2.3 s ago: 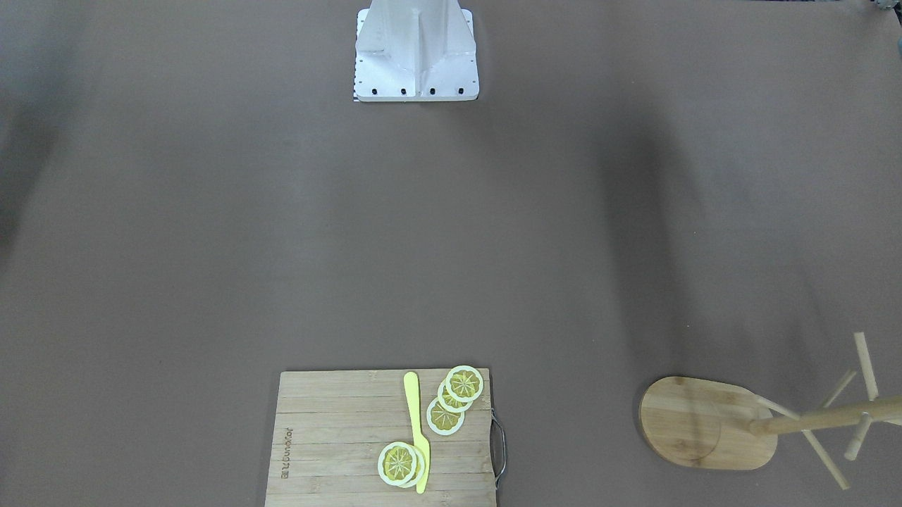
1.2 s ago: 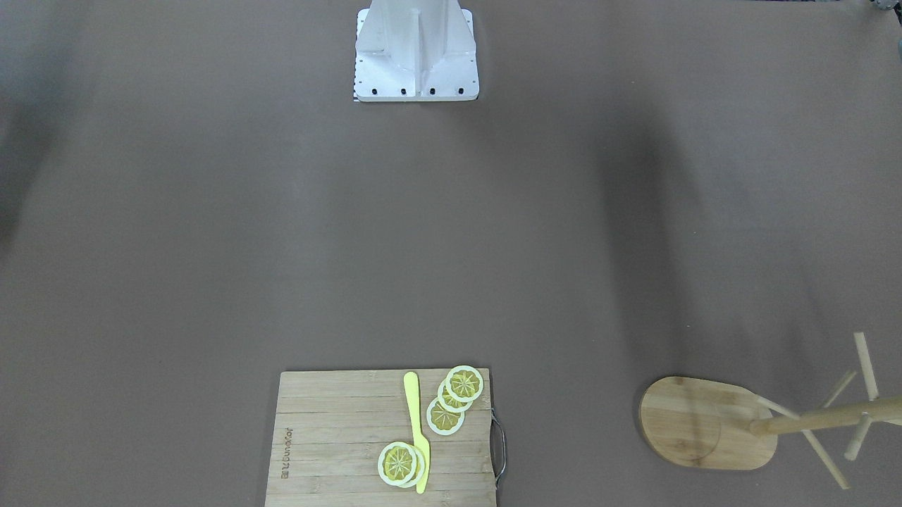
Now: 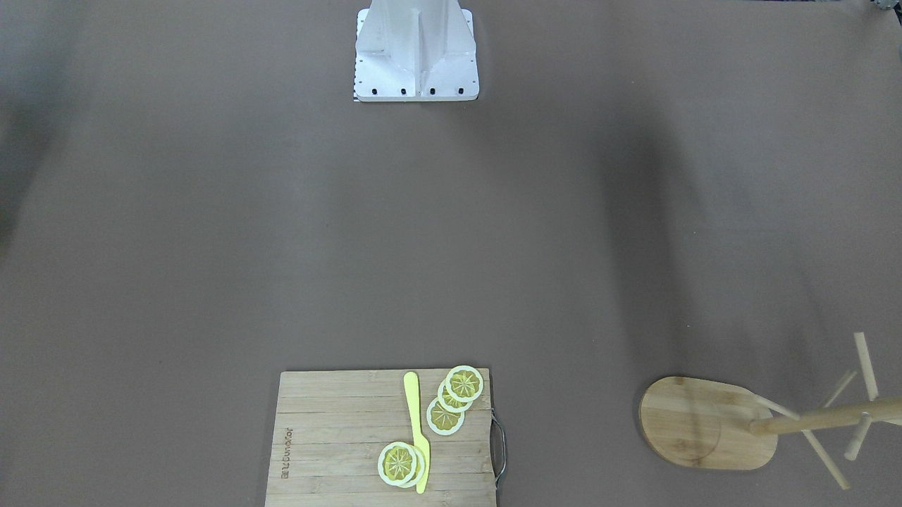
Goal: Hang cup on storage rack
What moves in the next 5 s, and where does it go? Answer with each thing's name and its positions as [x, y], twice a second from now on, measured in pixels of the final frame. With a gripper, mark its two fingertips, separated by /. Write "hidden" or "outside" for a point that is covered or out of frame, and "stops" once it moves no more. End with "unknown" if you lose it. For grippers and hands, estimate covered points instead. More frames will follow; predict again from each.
blue mug with yellow interior: hidden hidden hidden hidden hidden [350, 267] [393, 277] [409, 281] stops
robot's left gripper: outside outside outside outside outside outside outside outside outside outside outside/[878, 192]
robot's right gripper: outside outside outside [13, 236]/[11, 236] [214, 243]/[211, 243] [337, 254]/[335, 253] [382, 269]/[380, 268] [390, 269]/[388, 268] [392, 270]/[390, 269] [409, 270]/[387, 262] [401, 262]/[350, 244]

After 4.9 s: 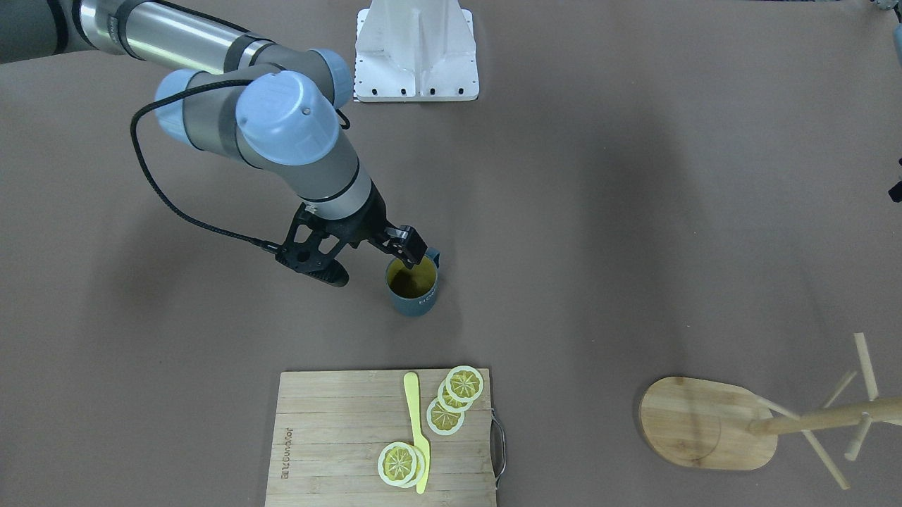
robot's left gripper: outside/[893, 200] [817, 189]/[762, 165] [636, 197]/[584, 172] [513, 212]/[467, 192] [484, 242]/[442, 220] [474, 263]/[432, 241] [463, 275]/[423, 252] [450, 278]/[425, 263] [447, 277]/[425, 264] [439, 274]/[424, 265] [433, 276]/[423, 270]
robot's right gripper: [411, 264]/[362, 246] [349, 263]/[299, 245] [313, 271]/[263, 255] [251, 284]/[201, 269] [228, 287]/[178, 273] [224, 289]/[173, 275] stops

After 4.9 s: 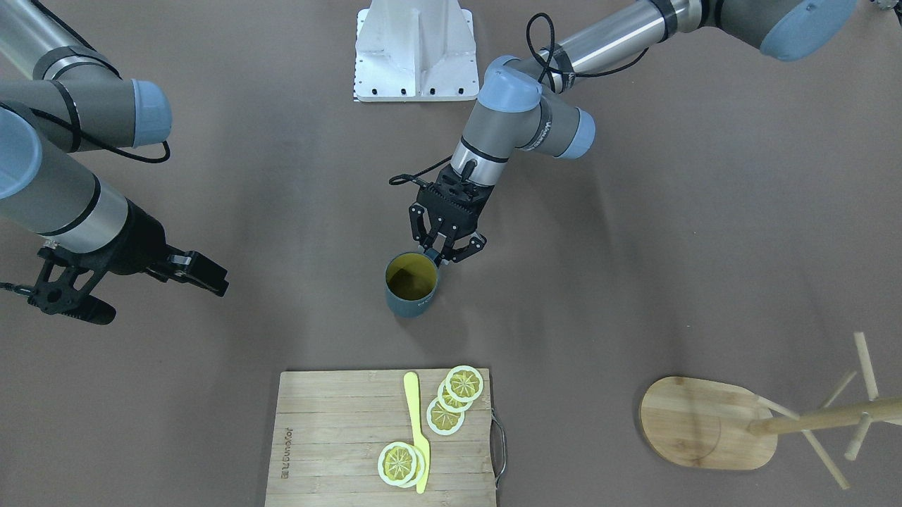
blue mug with yellow interior: [413, 283] [472, 324] [530, 365] [627, 404] [740, 444] [782, 440] [810, 434] [801, 428] [792, 422] [790, 422] [799, 434]
robot's left gripper: [431, 273]/[422, 267] [464, 301]/[453, 295] [517, 331]/[505, 329] [582, 374]/[576, 377] [686, 407]/[693, 411] [755, 404]/[771, 407] [759, 397]/[777, 400] [756, 376]/[773, 378] [754, 380]/[771, 382] [744, 393]/[761, 396] [750, 406]/[767, 409]
robot's right gripper: [224, 291]/[172, 279] [226, 290]/[174, 278] [230, 290]/[176, 279] [235, 286]/[181, 277] [248, 284]/[193, 276] [253, 284]/[197, 276] [255, 283]/[199, 276] [257, 284]/[201, 277] [259, 281]/[203, 274] stops

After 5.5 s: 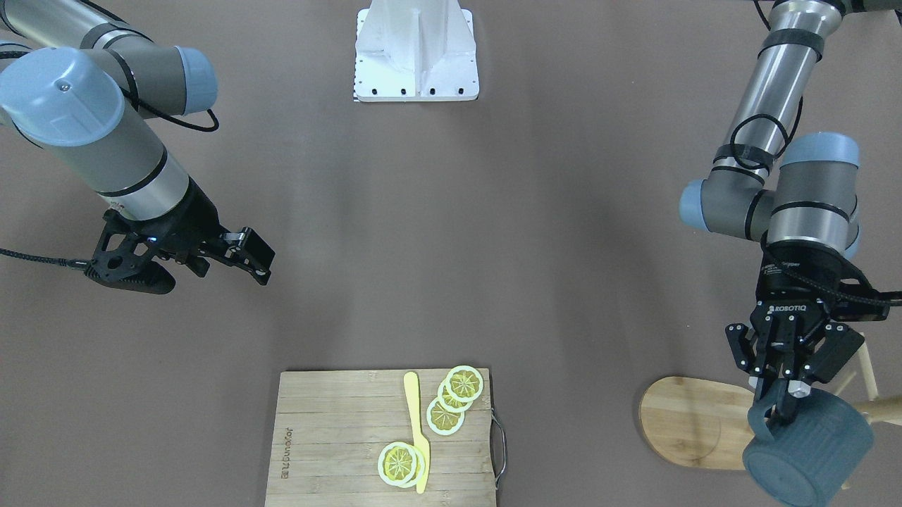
blue mug with yellow interior: [808, 445] [824, 464] [836, 476] [835, 472] [833, 466] [829, 456] [825, 446] [823, 439] stops
robot's left gripper: [763, 418]/[781, 421] [761, 443]/[780, 447] [795, 459]/[815, 463] [795, 457]/[814, 462] [786, 443]/[805, 448] [783, 433]/[801, 438] [783, 418]/[801, 422] [782, 401]/[800, 405] [783, 390]/[800, 394] [778, 387]/[807, 393] [754, 372]/[831, 388]
robot's right gripper: [266, 280]/[209, 274] [263, 280]/[207, 274] [266, 280]/[210, 274] [270, 279]/[214, 273] [270, 277]/[214, 272] [271, 276]/[214, 270] [273, 275]/[216, 270] [277, 274]/[221, 268] stops

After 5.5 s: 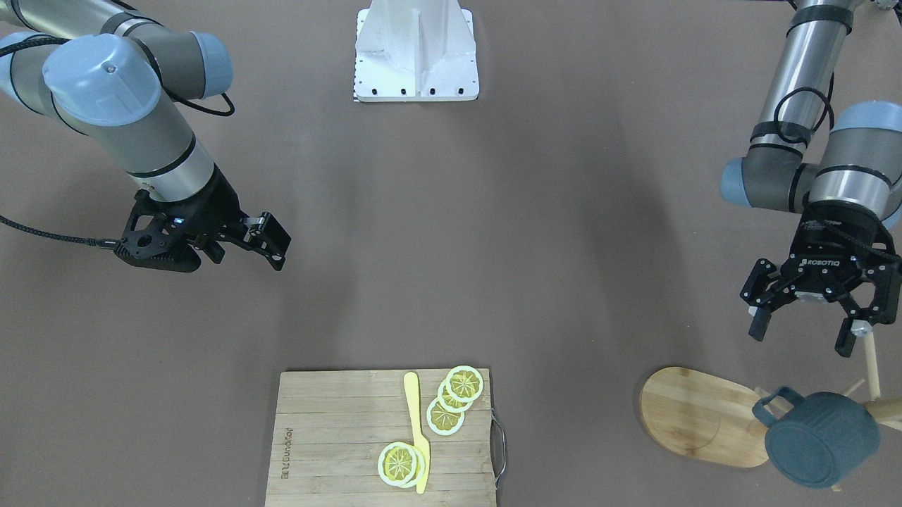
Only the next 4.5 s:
robot's left gripper: [757, 341]/[838, 355] [839, 276]/outside outside outside outside outside outside outside outside outside
robot's right gripper: [280, 266]/[225, 261] [261, 258]/[206, 252] [206, 263]/[152, 254] [121, 269]/[64, 260] [13, 253]/outside outside outside outside outside outside

